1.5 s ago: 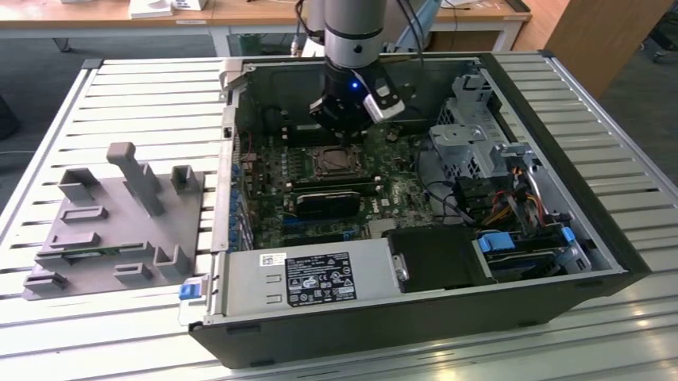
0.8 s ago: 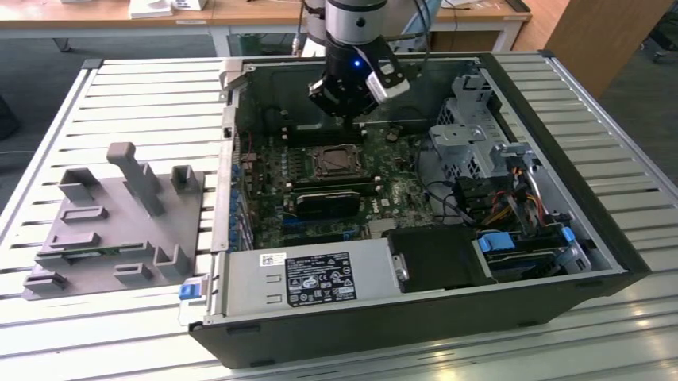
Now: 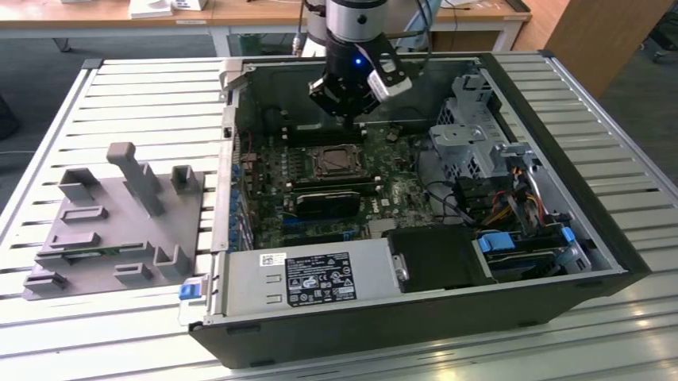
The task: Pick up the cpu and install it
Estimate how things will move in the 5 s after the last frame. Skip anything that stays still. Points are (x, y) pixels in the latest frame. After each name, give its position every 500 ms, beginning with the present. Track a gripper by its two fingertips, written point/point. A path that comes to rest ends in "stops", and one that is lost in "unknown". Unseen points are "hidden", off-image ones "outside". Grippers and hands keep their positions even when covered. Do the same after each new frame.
gripper: (348, 140)/(348, 140) (349, 146)/(349, 146) (349, 151)/(349, 151) (350, 156)/(349, 156) (350, 158)/(350, 158) (351, 160)/(351, 160) (352, 164)/(352, 164) (351, 168)/(350, 168) (345, 170)/(344, 170) stops

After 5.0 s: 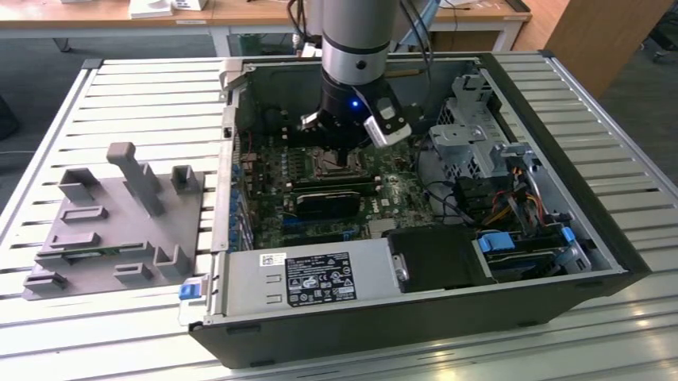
gripper: (342, 171)/(342, 171) (341, 173)/(341, 173) (335, 175)/(334, 175) (334, 178)/(334, 178) (334, 181)/(333, 181) (332, 180)/(332, 180) (330, 181)/(330, 181) (329, 182)/(329, 183) stops

